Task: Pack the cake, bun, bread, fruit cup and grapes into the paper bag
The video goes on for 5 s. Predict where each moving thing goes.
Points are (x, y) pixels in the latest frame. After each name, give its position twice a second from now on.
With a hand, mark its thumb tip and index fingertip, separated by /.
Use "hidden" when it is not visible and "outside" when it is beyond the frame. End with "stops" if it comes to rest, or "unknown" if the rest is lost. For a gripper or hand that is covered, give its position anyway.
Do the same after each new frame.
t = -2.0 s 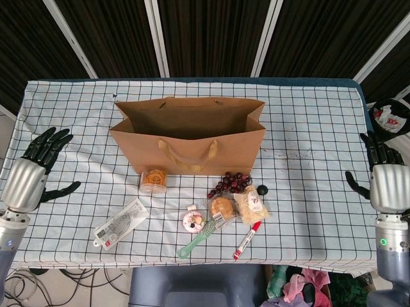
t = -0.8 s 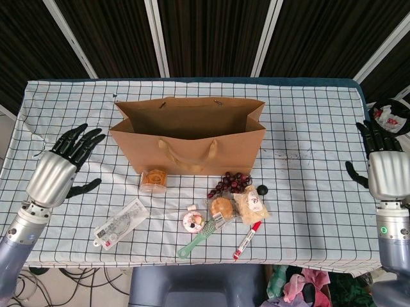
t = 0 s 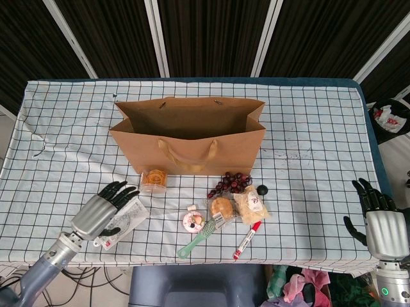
small pink and white cake: (193, 222) (193, 222) (194, 222) (195, 221) (192, 214) (178, 185) (160, 139) (161, 108) hidden hidden hidden
left robot hand: (120, 229)/(139, 192) (167, 237)/(192, 205) (186, 232)/(209, 206) (188, 229)/(206, 208) (185, 221)/(202, 202) (173, 196)/(188, 172) (155, 154)/(168, 122) (160, 124)/(168, 91) (158, 135)/(168, 83) (115, 154)/(117, 104) (104, 222)/(119, 183)

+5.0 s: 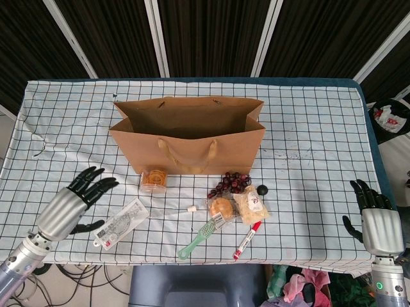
round bun in clear wrapper: (222, 209) (222, 209) (222, 209) (226, 211) (227, 207) (222, 196) (202, 167) (172, 120) (177, 108) (191, 149) hidden
left robot hand: (104, 222)/(119, 183) (160, 229)/(185, 199) (205, 219)/(229, 190) (217, 222)/(242, 195) (218, 216)/(240, 193) (212, 205)/(233, 181) (192, 180)/(211, 148) (163, 141)/(176, 97) (169, 128)/(183, 84) (170, 141)/(186, 91) (149, 138)/(158, 87)
right robot hand: (344, 216)/(351, 181) (348, 215)/(356, 180) (351, 215)/(360, 180) (351, 215)/(360, 180) (350, 216)/(358, 180) (350, 216)/(358, 180) (350, 215)/(358, 180) (348, 215)/(355, 180) (348, 215)/(355, 180) (350, 214)/(357, 180) (350, 214)/(358, 179)

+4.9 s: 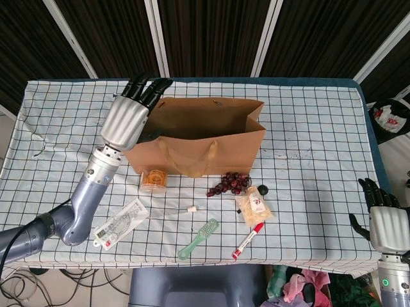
packaged bread with white label: (254, 207) (254, 207) (254, 207) (254, 207) (254, 207) (252, 205) (248, 204) (247, 205) (259, 190) (297, 148) (258, 123)
left robot hand: (162, 132)/(172, 81) (97, 160)/(99, 112) (62, 202)/(55, 158) (65, 215)/(57, 173) (61, 214)/(51, 171) (62, 212)/(51, 169) (62, 212)/(50, 169) (61, 212)/(49, 169) (59, 211)/(46, 168) (60, 212)/(47, 169) (56, 210)/(42, 167)
right robot hand: (351, 214)/(359, 179) (348, 215)/(355, 180) (311, 220)/(305, 182) (271, 220)/(252, 184) (262, 225)/(236, 194) (258, 221)/(236, 188) (252, 217)/(235, 188) (250, 214)/(238, 189) (263, 201)/(252, 173) (299, 164)/(294, 126) (263, 137)/(252, 99)

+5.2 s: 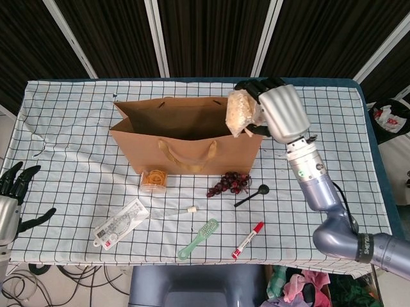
packaged bread with white label: (243, 113) (217, 117) (225, 123) (220, 132) hidden hidden hidden hidden hidden hidden hidden
left robot hand: (55, 209)/(40, 167) (53, 209)/(38, 166) (53, 210)/(38, 167) (54, 210)/(38, 167) (54, 210)/(40, 167) (77, 212)/(71, 169) (120, 208)/(127, 163) (145, 203)/(157, 160) (154, 199)/(168, 159) (157, 198)/(171, 160) (157, 197)/(170, 162)
right robot hand: (248, 127)/(235, 88) (219, 127)/(207, 93) (229, 141)/(216, 87) (237, 118)/(236, 61) (256, 115)/(258, 56) (352, 151)/(380, 99) (362, 212)/(382, 168) (359, 217)/(381, 177) (359, 218)/(379, 177) (357, 218)/(376, 177) (356, 218)/(375, 177)

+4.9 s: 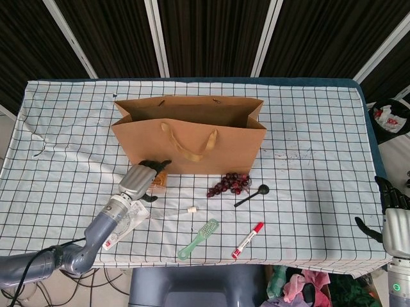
clear cup of orange fruit: (154, 181) (154, 183) (163, 181) (177, 146) (178, 109) (176, 106) hidden hidden hidden hidden hidden
left robot hand: (157, 198)/(171, 161) (159, 195)/(170, 164) (167, 194)/(179, 162) (183, 165)/(192, 124) (186, 127)/(192, 84) (181, 123)/(189, 79) (155, 141)/(170, 84) (94, 177)/(99, 125) (63, 206)/(58, 158) (64, 217)/(59, 171) (68, 220)/(64, 174)
right robot hand: (356, 218)/(375, 177) (356, 217)/(375, 177) (358, 216)/(380, 177) (360, 217)/(382, 177) (360, 217)/(381, 177) (359, 216)/(379, 177) (343, 218)/(357, 177) (281, 216)/(268, 175) (238, 214)/(216, 179) (230, 202)/(210, 171) (233, 195)/(217, 173)

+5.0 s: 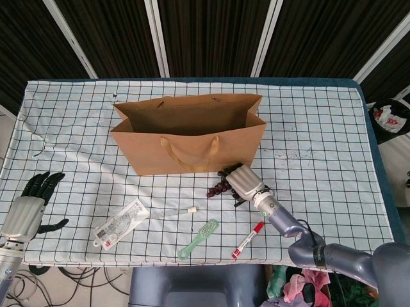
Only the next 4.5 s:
bunch of dark red grapes: (229, 184) (230, 187) (230, 187) (236, 182) (252, 174) (269, 149) (261, 123) (229, 114) (226, 122) hidden
right robot hand: (233, 195)/(218, 173) (234, 194)/(223, 177) (235, 194)/(224, 178) (243, 187)/(231, 169) (258, 178)/(245, 161) (276, 152)/(263, 133) (269, 127)/(255, 105) (236, 119)/(221, 94) (229, 125)/(204, 88) (239, 128)/(213, 81)

